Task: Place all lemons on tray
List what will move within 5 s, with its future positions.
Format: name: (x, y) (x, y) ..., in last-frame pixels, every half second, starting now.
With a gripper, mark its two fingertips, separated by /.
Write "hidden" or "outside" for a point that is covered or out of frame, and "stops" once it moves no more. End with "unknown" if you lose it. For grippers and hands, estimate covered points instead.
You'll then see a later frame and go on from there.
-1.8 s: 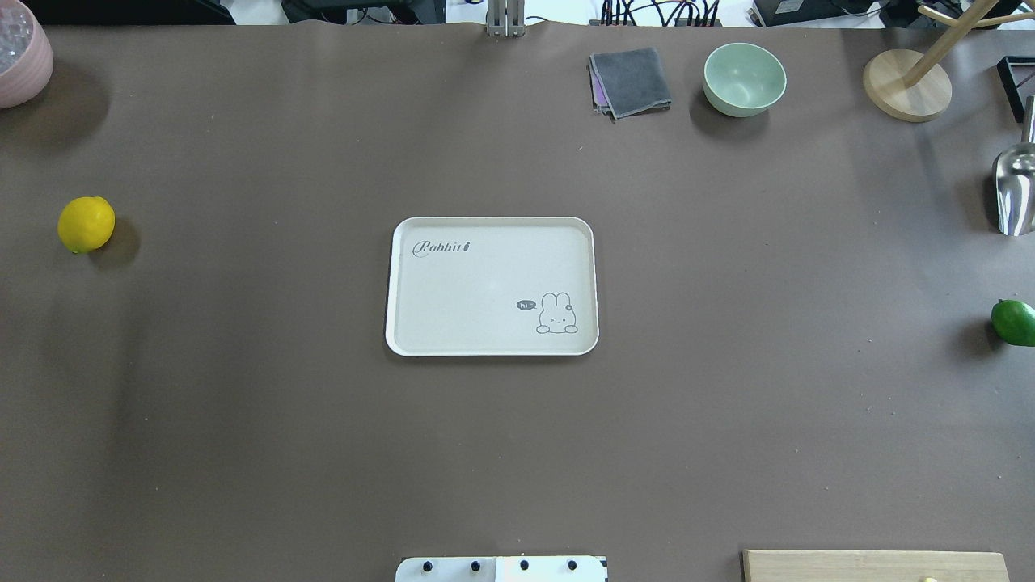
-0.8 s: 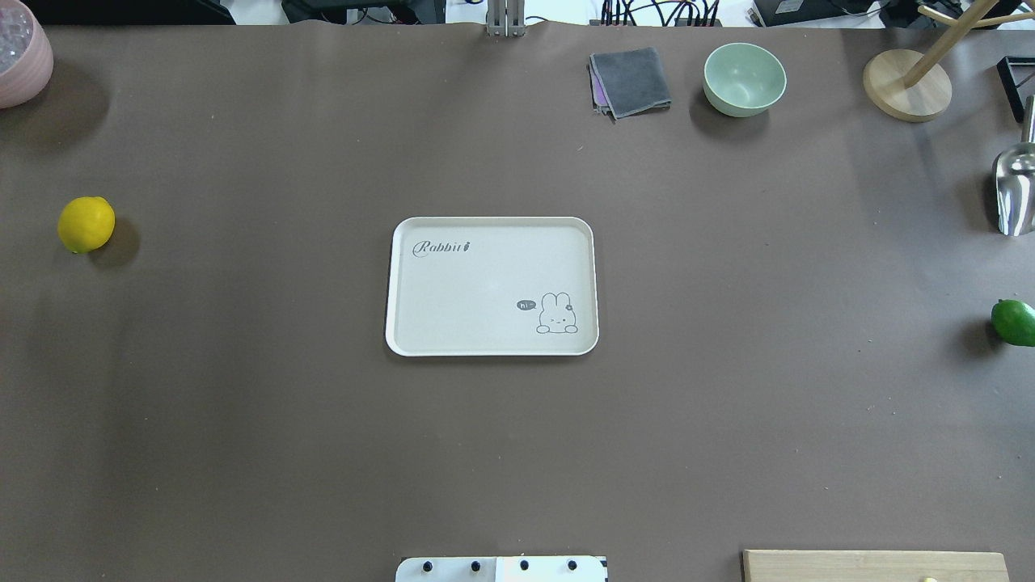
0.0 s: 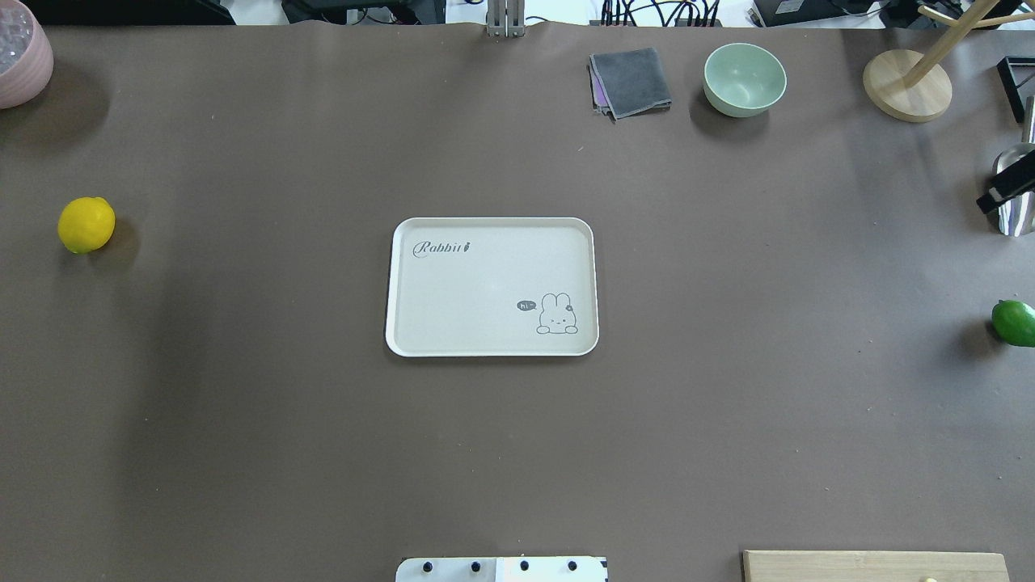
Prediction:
yellow lemon: (86, 225) (86, 225) (86, 225) (86, 225) (86, 225) (98, 221) (149, 203) (210, 199) (305, 243) (400, 286) (423, 295)
robot's left gripper: outside (18, 148)/(66, 163) (66, 180)/(110, 198) (52, 194)/(97, 212) (56, 212)/(101, 231) (72, 224)/(109, 240) (109, 213)/(143, 218) (216, 207)/(252, 200) (348, 249)/(386, 238) (402, 294)/(443, 282) (393, 286)/(447, 271)
robot's right gripper: (985, 207)/outside (936, 214)/(986, 201) (931, 220)/(981, 207) (929, 226)/(979, 213) (928, 228)/(978, 215) (928, 229)/(978, 215) (927, 229)/(977, 215) (923, 227)/(974, 214) stops

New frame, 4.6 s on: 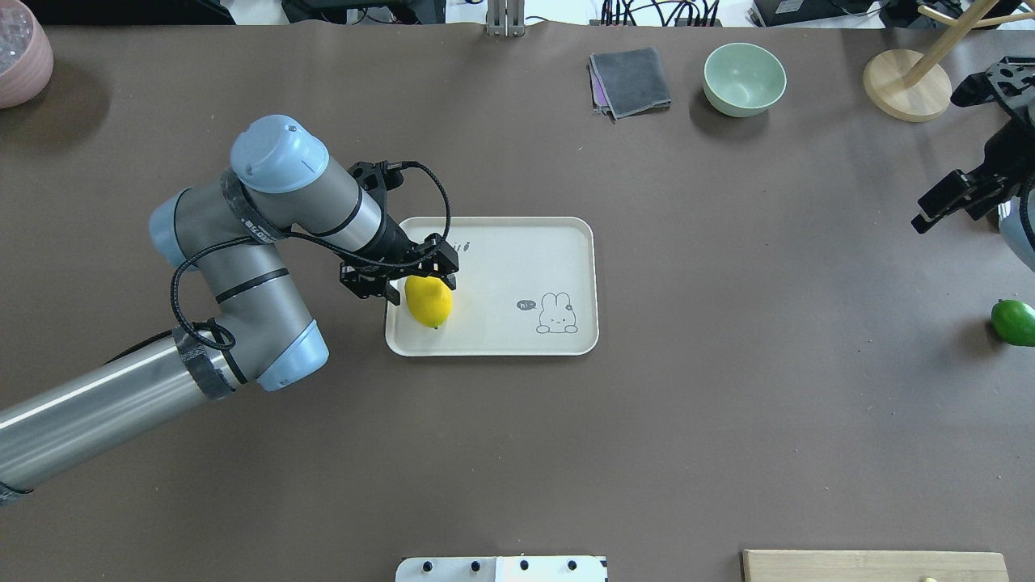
green lime: (1016, 322) (1016, 322) (1016, 322) (1016, 322) (1016, 322) (1016, 322) (1016, 322) (1016, 322) (1016, 322) (993, 304) (953, 277)
robot's left gripper: (399, 297)/(448, 284) (380, 262)/(433, 245) (268, 178)/(320, 162) (126, 158)/(176, 162) (107, 167)/(157, 175) stops
robot's right gripper: (917, 228)/(968, 215) (917, 228)/(967, 215) (915, 225)/(967, 213) (917, 244)/(970, 219) (980, 298)/(1023, 264) outside (1020, 332)/outside (1001, 315)/outside (995, 321)/outside (992, 318)/(1021, 307) (939, 271)/(967, 263)

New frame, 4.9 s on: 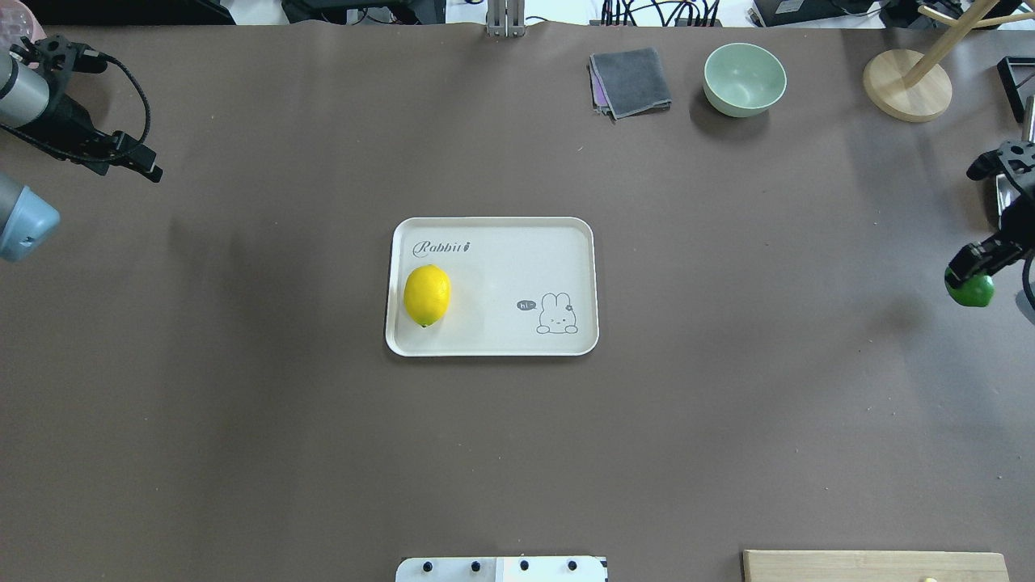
green lime: (970, 286) (846, 231) (705, 230) (601, 261) (567, 276) stops
robot's left gripper: (107, 169)/(157, 176) (109, 168)/(159, 175) (112, 165)/(161, 172) (111, 166)/(161, 173) (112, 166)/(162, 172) (113, 166)/(162, 172) (112, 167)/(162, 172) (109, 165)/(159, 170) (63, 150)/(112, 151) outside outside
robot's right gripper: (951, 282)/(979, 273) (832, 222)/(863, 216) (685, 225)/(718, 221) (579, 255)/(612, 252) (549, 272)/(582, 269) (532, 265)/(588, 260) (553, 234)/(610, 234) (707, 176)/(763, 176) (929, 182)/(982, 173) outside outside

